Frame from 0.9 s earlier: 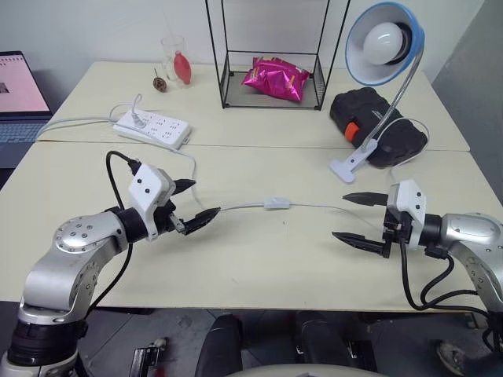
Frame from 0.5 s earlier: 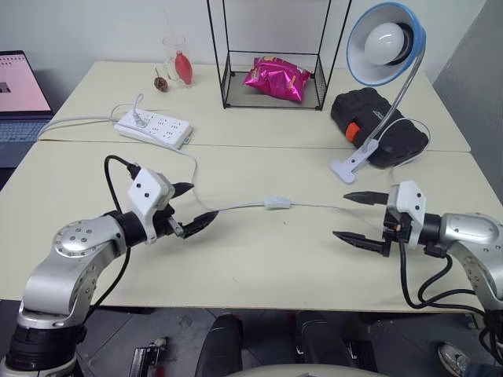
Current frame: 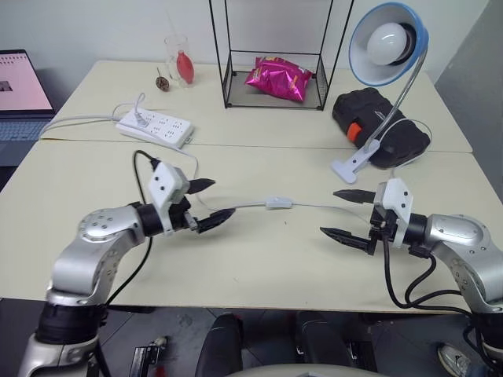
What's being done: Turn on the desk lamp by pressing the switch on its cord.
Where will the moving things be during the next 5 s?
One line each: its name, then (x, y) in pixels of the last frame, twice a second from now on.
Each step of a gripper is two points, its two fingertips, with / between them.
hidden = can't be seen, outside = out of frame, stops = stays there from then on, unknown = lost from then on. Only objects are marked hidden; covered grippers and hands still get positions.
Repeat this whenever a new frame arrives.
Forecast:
white inline cord switch: (277, 203) (277, 203) (277, 203) (277, 203) (278, 207) (284, 192) (285, 187) (284, 187) (284, 186) (284, 186) (276, 192)
left gripper: (216, 181)/(236, 209) (253, 183)/(267, 207) (266, 189)/(276, 212) (273, 196)/(279, 214) (274, 201)/(278, 214) (279, 187)/(286, 201) (280, 182)/(287, 196) (280, 181)/(287, 195) (279, 182)/(284, 196) (278, 182)/(284, 196) (271, 189)/(277, 201)
right gripper: (332, 193)/(319, 228) (329, 202)/(312, 232) (329, 205)/(310, 235) (330, 207)/(310, 237) (329, 205)/(308, 234) (301, 208)/(294, 209) (287, 194)/(282, 186) (283, 187)/(278, 176) (281, 190)/(277, 182) (281, 190)/(277, 184) (311, 201)/(293, 211)

